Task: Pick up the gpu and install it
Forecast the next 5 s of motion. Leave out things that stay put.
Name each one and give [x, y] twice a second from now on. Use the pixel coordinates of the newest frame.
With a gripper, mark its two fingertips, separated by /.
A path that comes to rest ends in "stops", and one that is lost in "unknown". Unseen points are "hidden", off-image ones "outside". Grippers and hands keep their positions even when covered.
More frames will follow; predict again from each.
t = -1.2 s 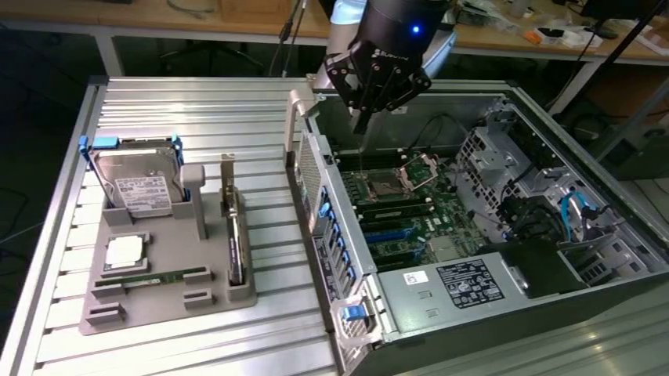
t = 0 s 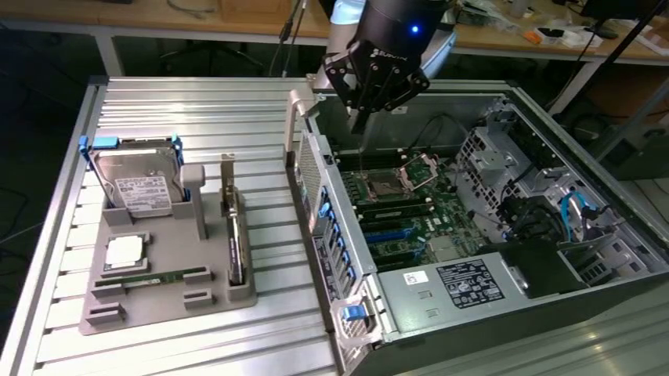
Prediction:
gripper: [355, 129]/[355, 129] [354, 129]/[354, 129] [353, 129]/[353, 129] [352, 129]/[352, 129] [348, 129]/[348, 129] [344, 130]/[343, 130] [346, 131]/[346, 131] [340, 132]/[340, 132] [330, 133]/[330, 133] [319, 134]/[319, 134] [308, 134]/[308, 134]

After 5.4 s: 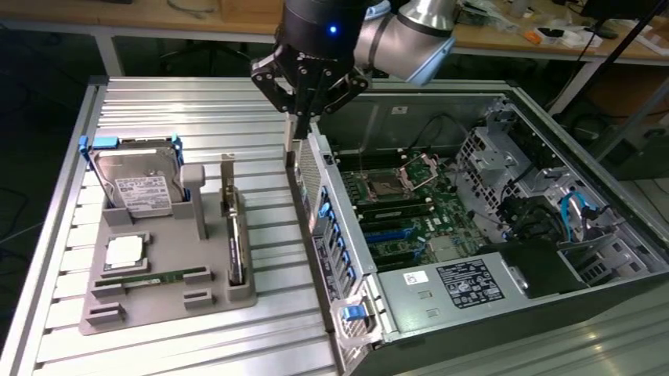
gripper: [301, 135]/[300, 135] [293, 135]/[292, 135] [281, 136]/[281, 136] [274, 136]/[274, 136] [266, 137]/[266, 137] [261, 137]/[260, 137] [255, 137]/[254, 137] [249, 138]/[249, 138] [242, 138]/[241, 138] stops

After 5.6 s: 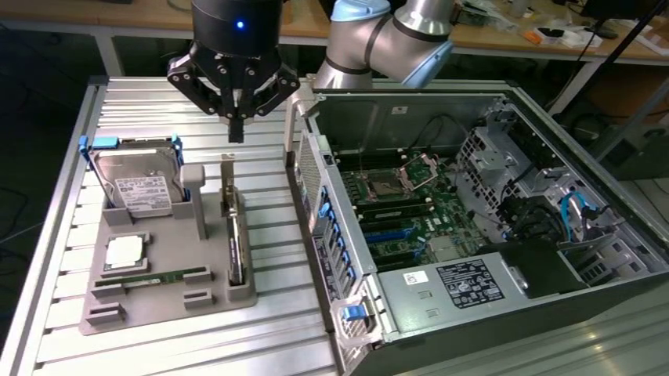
gripper: [237, 138]/[236, 138] [234, 138]/[234, 138] [230, 139]/[229, 139] [225, 139]/[224, 139] [219, 140]/[218, 140] [215, 140]/[215, 140] [211, 140]/[211, 140] [208, 140]/[208, 140] [205, 140]/[205, 140] stops

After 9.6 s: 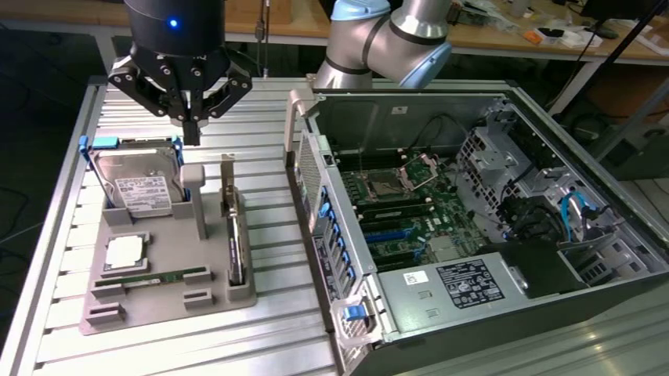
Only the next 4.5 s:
gripper: [193, 141]/[193, 141] [196, 141]/[190, 141] [207, 141]/[178, 141] [209, 145]/[179, 146] [209, 146]/[179, 146] [209, 146]/[179, 146] [209, 146]/[179, 146] [209, 146]/[179, 146] [209, 146]/[179, 146] [214, 146]/[184, 146]

